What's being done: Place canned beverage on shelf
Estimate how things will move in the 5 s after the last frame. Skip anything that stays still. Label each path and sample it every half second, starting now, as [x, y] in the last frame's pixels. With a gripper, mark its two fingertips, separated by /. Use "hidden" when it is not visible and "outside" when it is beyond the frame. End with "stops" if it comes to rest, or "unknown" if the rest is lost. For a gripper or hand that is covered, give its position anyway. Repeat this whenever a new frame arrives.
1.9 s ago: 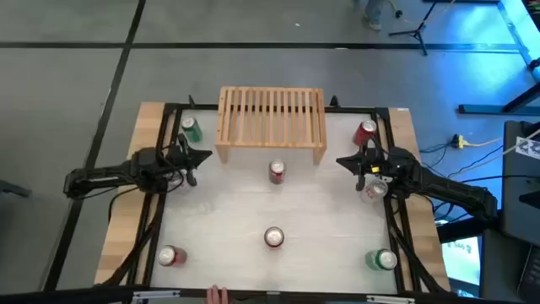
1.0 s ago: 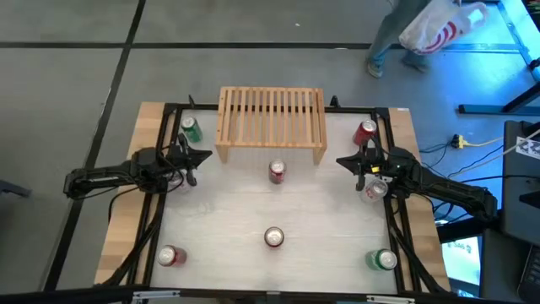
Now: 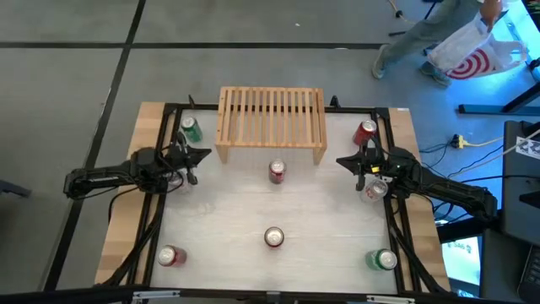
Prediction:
robot's left gripper: [212, 150]/[212, 150] [206, 144]/[206, 144] [205, 140]/[205, 140] [205, 133]/[205, 133] [205, 132]/[205, 132] stops
robot's right gripper: [336, 161]/[336, 161] [336, 161]/[336, 160] [348, 134]/[348, 133] [362, 111]/[363, 111] [365, 121]/[377, 113] [362, 123]/[379, 113] [356, 127]/[375, 120] [358, 128]/[377, 121] [356, 134]/[374, 127] [351, 134]/[368, 127] [354, 134]/[367, 128]

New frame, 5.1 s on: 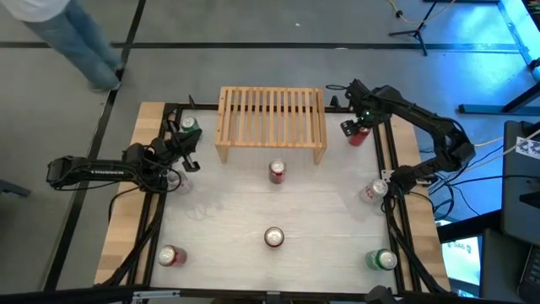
red soda can: [361, 133] [350, 108] [335, 99] [321, 99] [320, 98] [320, 97] [320, 99] [319, 103] stops
robot's right gripper: [354, 131]/[368, 125] [351, 107]/[366, 101] [327, 91]/[340, 84] [316, 96]/[329, 89] [316, 95]/[328, 87] [315, 95]/[328, 87] [314, 95]/[328, 86] [312, 99]/[326, 89] [311, 106]/[325, 97] stops

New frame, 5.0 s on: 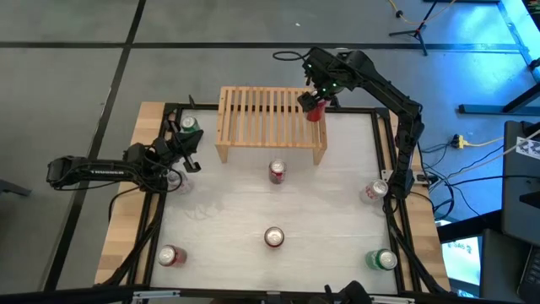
robot's left gripper: [203, 131]/[203, 131] [203, 131]/[203, 131] [203, 131]/[203, 131] [210, 142]/[210, 142] [239, 161]/[239, 161] [250, 186]/[250, 186] [255, 211]/[255, 211] [270, 228]/[270, 228] [270, 229]/[270, 229] [263, 232]/[263, 232] [267, 227]/[267, 227]
robot's right gripper: [308, 104]/[323, 95] [307, 101]/[323, 92] [312, 100]/[327, 89] [304, 136]/[315, 118] [295, 184]/[299, 164] [295, 225]/[293, 205] [287, 251]/[284, 231] [281, 245]/[283, 226] [282, 238]/[284, 221] [291, 230]/[295, 213] [285, 250]/[287, 231]

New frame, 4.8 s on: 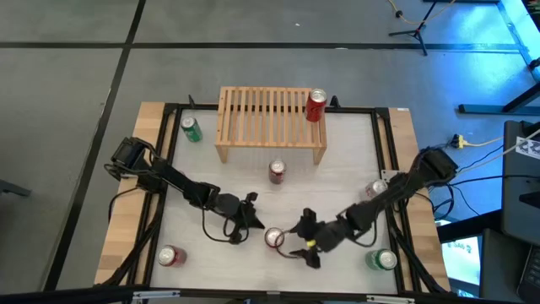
red soda can: [273, 237] [273, 237] [275, 234] [276, 233] [276, 231] [276, 228] [277, 226] [276, 224] [276, 222] [278, 221] [277, 216]
robot's right gripper: [289, 252]/[289, 233] [280, 245]/[283, 226] [285, 232]/[290, 213] [291, 246]/[293, 227] [283, 236]/[287, 218] [292, 224]/[298, 206] [287, 246]/[291, 227] [284, 231]/[290, 213] [290, 237]/[295, 218] [276, 234]/[284, 216] [272, 224]/[282, 207]

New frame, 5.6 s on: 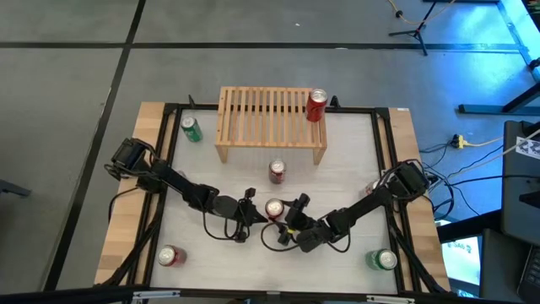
red soda can: [274, 209] [283, 205] [293, 188] [307, 152] [318, 122] [319, 122] [318, 123] stops
robot's right gripper: [271, 215]/[278, 202] [274, 215]/[281, 200] [292, 191]/[302, 176] [308, 142]/[322, 131] [311, 129]/[326, 120] stops

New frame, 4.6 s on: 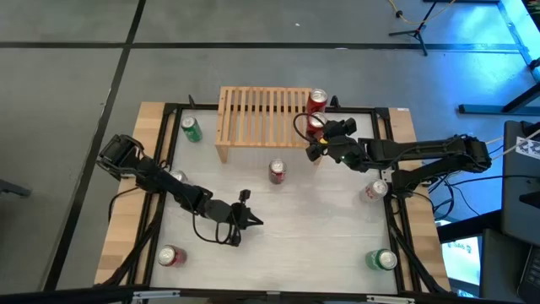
robot's right gripper: [308, 131]/[323, 121] [308, 131]/[323, 121] [308, 131]/[324, 121] [306, 134]/[321, 123] [306, 134]/[323, 121] [308, 131]/[326, 119] [305, 131]/[323, 118] [306, 129]/[324, 115] [310, 128]/[328, 114] [313, 128]/[332, 112] [311, 175]/[322, 153]

